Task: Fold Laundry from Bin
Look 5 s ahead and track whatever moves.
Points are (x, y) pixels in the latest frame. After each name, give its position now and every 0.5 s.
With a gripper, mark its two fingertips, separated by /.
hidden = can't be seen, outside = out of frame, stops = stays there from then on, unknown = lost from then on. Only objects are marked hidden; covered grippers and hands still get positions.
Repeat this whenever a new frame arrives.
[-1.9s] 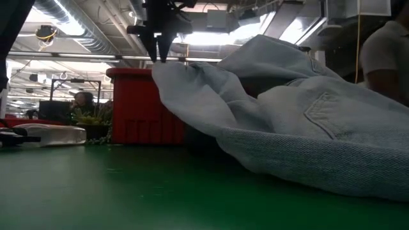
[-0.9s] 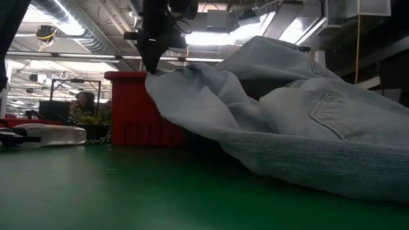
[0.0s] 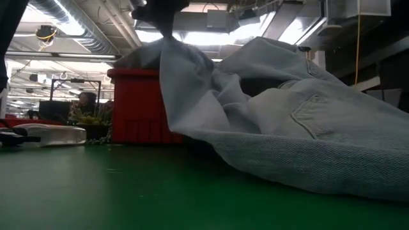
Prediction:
light blue jeans: (288, 119) (271, 115) (254, 110) (227, 119) (197, 130) (191, 139) (195, 142) (195, 142) (192, 140) (190, 137) (195, 138)

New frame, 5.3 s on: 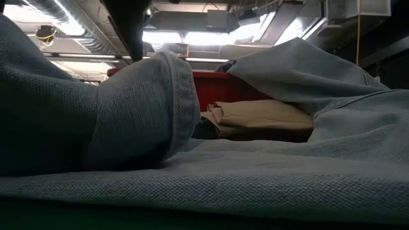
light blue jeans: (195, 138) (195, 138) (195, 137) (195, 137) (191, 135) (187, 131) (185, 131) (193, 139) (197, 142) (198, 142) (203, 148)
left gripper: (0, 42)/(138, 66) (73, 93)/(136, 101) (115, 134)/(132, 129) (122, 136)/(130, 134) (65, 101)/(70, 101) (3, 73)/(10, 73) outside outside outside outside outside
right gripper: outside outside outside outside outside outside outside outside outside (321, 79)/(366, 86) (318, 158)/(369, 164)

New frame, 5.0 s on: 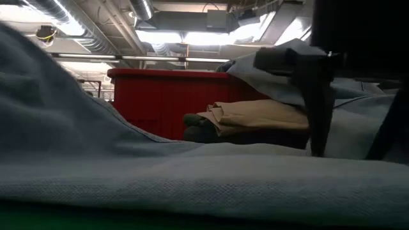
light blue jeans: (203, 148) (185, 133) (224, 152) (229, 153) (233, 153) (228, 144) (208, 120) (208, 130) (211, 148) (212, 151) (212, 151)
right gripper: (318, 158)/(369, 164) (353, 167)/(403, 178) (344, 145)/(396, 155) (331, 135)/(382, 146) (318, 125)/(369, 136) (318, 108)/(367, 120) (336, 79)/(382, 94) (334, 66)/(382, 77) (328, 57)/(378, 63) (310, 38)/(367, 52) (301, 52)/(362, 65)

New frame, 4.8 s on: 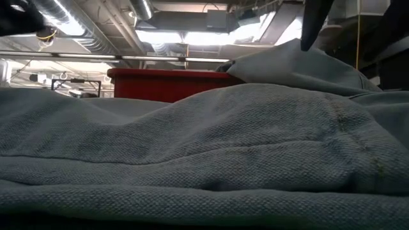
light blue jeans: (212, 151) (212, 151) (212, 151) (212, 151) (212, 151) (211, 151) (213, 149) (215, 146) (217, 147) (218, 150) (220, 154)
right gripper: (304, 51)/(366, 62) (296, 52)/(356, 68) (344, 80)/(369, 85) (355, 108)/(367, 105) (359, 123)/(374, 117) (320, 119)/(334, 121) outside outside outside outside outside

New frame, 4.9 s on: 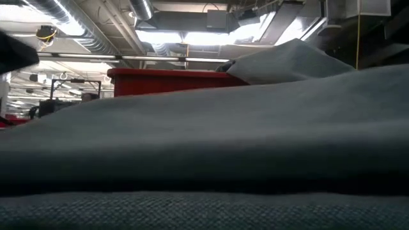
light blue jeans: (220, 153) (220, 155) (220, 156) (219, 157) (227, 164) (232, 154) (234, 154) (234, 156) (233, 159) (232, 163) (232, 163)
left gripper: outside outside outside (1, 86)/(40, 84) (64, 144)/(82, 144) (56, 153)/(67, 153) outside outside outside outside outside
right gripper: outside outside outside (337, 86)/(372, 85) (311, 142)/(337, 142) (305, 149)/(320, 149) (348, 121)/(356, 121) (375, 108)/(379, 108) (390, 106)/(394, 106) (405, 104)/(408, 104) (374, 80)/(379, 79)

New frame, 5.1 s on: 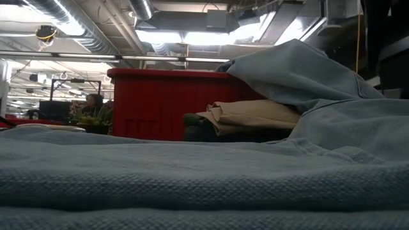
light blue jeans: (232, 163) (232, 163) (232, 163) (232, 163) (232, 163) (231, 163) (227, 160) (218, 146) (210, 131) (204, 123) (213, 118)

